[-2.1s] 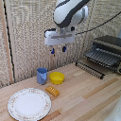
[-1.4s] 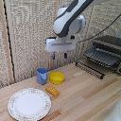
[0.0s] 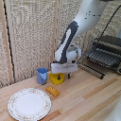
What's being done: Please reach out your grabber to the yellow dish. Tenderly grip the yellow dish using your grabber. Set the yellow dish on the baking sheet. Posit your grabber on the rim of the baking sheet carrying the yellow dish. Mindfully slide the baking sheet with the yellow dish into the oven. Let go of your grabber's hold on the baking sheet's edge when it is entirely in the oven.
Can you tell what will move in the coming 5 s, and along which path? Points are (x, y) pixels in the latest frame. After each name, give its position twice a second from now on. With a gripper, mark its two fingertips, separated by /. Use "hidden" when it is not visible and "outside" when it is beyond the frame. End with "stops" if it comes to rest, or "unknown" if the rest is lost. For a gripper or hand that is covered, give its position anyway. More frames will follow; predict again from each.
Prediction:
yellow bowl: (57, 78) (57, 78) (58, 74) (59, 64) (61, 54) (65, 46) (73, 42) (83, 41) (91, 41) (95, 45) (99, 49)
gripper: (70, 78)/(61, 79) (67, 78)/(64, 79) (65, 76)/(65, 76) (67, 64)/(67, 64) (69, 55)/(69, 55) (72, 48)/(72, 47) (80, 42)/(80, 42) (90, 41)/(90, 41) (99, 44)/(99, 44) (106, 49)/(106, 49) (107, 52)/(107, 51)

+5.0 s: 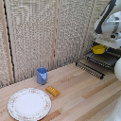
yellow bowl: (99, 49) (100, 51) (100, 53) stops
gripper: (107, 52)/(107, 51) (109, 54)/(108, 53) (109, 55)/(107, 54) (110, 49)/(104, 47) (110, 42)/(101, 40) (111, 41)/(100, 40) (112, 39)/(101, 39) (111, 37)/(100, 38) (113, 35)/(101, 37) (114, 33)/(102, 37) (105, 32)/(95, 35)

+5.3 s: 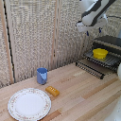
yellow bowl: (100, 54) (100, 54) (100, 54) (100, 54) (100, 54) (100, 54) (100, 54) (100, 54) (101, 53) (102, 52) (103, 51)
gray baking sheet: (103, 57) (103, 57) (103, 57) (103, 57) (103, 57) (103, 57) (103, 57) (103, 57) (104, 56) (105, 56) (106, 55)
gripper: (100, 32)/(90, 35) (98, 34)/(88, 39) (98, 38)/(89, 45) (96, 42)/(89, 49) (93, 46)/(87, 54) (91, 51)/(88, 59) (92, 53)/(90, 61) (95, 55)/(92, 63) (95, 56)/(94, 59) (96, 54)/(95, 57) (96, 54)/(95, 57)

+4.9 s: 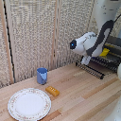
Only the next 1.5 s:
yellow bowl: (102, 51) (106, 51) (108, 50) (110, 49)
gray baking sheet: (105, 55) (109, 54) (111, 53) (113, 52)
gripper: (96, 54)/(95, 57) (99, 55)/(98, 57) (105, 53)/(104, 55) (106, 53)/(104, 55)

